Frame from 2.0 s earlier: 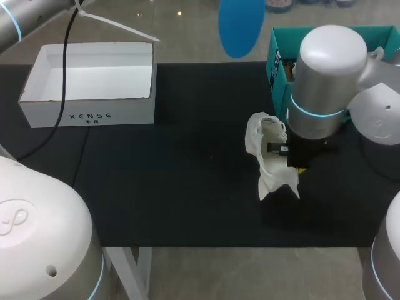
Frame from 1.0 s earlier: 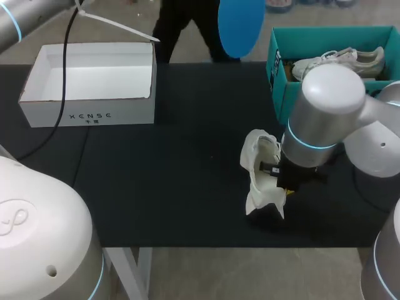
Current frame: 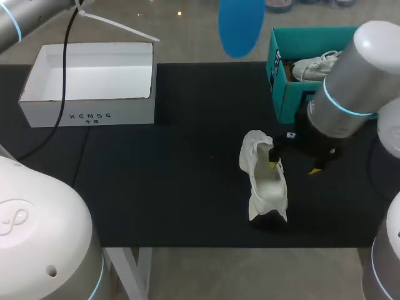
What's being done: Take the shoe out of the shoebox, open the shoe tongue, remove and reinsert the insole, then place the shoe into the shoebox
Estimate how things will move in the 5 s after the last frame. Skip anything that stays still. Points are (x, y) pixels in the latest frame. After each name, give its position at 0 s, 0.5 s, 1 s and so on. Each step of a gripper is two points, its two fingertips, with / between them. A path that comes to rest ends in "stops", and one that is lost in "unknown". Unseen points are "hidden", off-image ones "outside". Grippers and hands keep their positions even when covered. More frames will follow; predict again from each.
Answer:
robot's right gripper: (272, 166)/(305, 171) (280, 167)/(312, 174) (297, 134)/(322, 150) (302, 121)/(315, 148) (304, 110)/(302, 139) (288, 104)/(285, 135) (271, 83)/(269, 115) (254, 73)/(253, 106) stops

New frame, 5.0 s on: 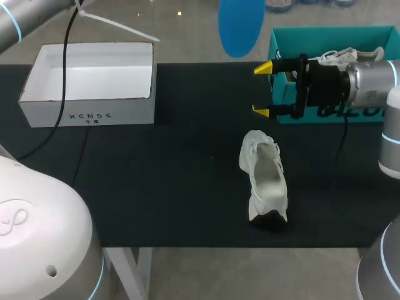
black and blue insole: (242, 11) (241, 6) (234, 12) (227, 17) (218, 29) (211, 43) (210, 47) (214, 59) (217, 94) (221, 108) (231, 106)
robot's left gripper: outside outside outside outside (205, 18)/(205, 19) (203, 40)/(203, 41) (203, 41)/(202, 42) (206, 55)/(206, 57) (209, 93)/(209, 94) (214, 109)/(214, 110) (224, 103)/(224, 104)

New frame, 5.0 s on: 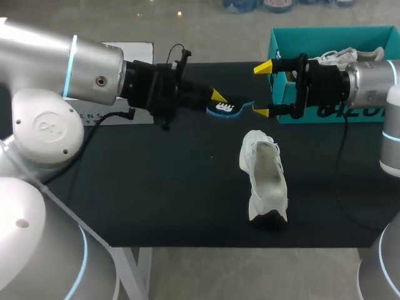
black and blue insole: (231, 106) (246, 103) (251, 100) (252, 97) (254, 96) (253, 105) (253, 107) (251, 119) (251, 125) stops
robot's left gripper: (224, 103)/(224, 104) (241, 99)/(241, 100) (244, 101)/(244, 102) (245, 103)/(244, 104) (249, 104)/(248, 105) (252, 112)/(245, 129) (227, 96)/(203, 131) (219, 63)/(188, 95) (240, 38)/(203, 64) (243, 41)/(202, 59) (242, 37)/(200, 47)
robot's right gripper: (254, 72)/(252, 105) (254, 72)/(252, 105) (254, 73)/(252, 105) (254, 80)/(253, 98) (253, 88)/(253, 90) (253, 88)/(253, 90) (253, 89)/(253, 91) (250, 102)/(250, 103) (251, 107)/(251, 109) stops

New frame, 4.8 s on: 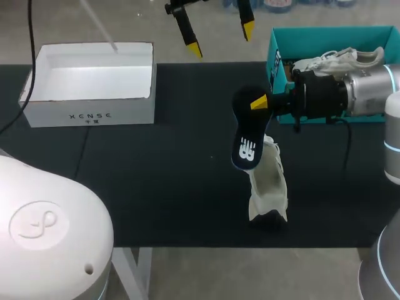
robot's left gripper: (244, 41)/(202, 56) (251, 34)/(209, 42) (254, 33)/(212, 39) stops

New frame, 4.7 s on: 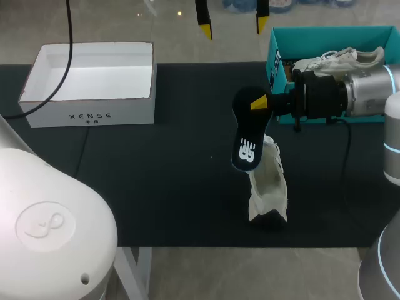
robot's left gripper: (255, 33)/(212, 38) (255, 33)/(212, 38) (255, 33)/(212, 38) (255, 33)/(212, 38) (255, 33)/(212, 38) (255, 33)/(212, 38) (255, 33)/(212, 38) (255, 33)/(212, 38) (255, 33)/(212, 38) (259, 31)/(216, 36) (253, 36)/(212, 49)

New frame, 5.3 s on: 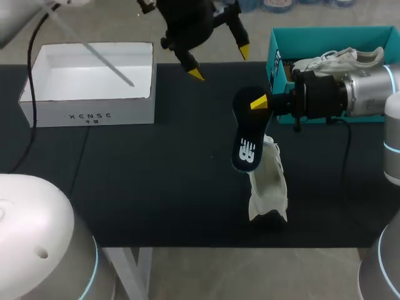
robot's left gripper: (242, 59)/(204, 76) (229, 64)/(201, 93) (226, 62)/(206, 94) (225, 63)/(205, 95) (215, 77)/(203, 104) (217, 102)/(214, 125) (232, 103)/(231, 129) (243, 102)/(242, 128) (246, 113)/(246, 120) (247, 116)/(247, 117) (244, 117)/(244, 118)

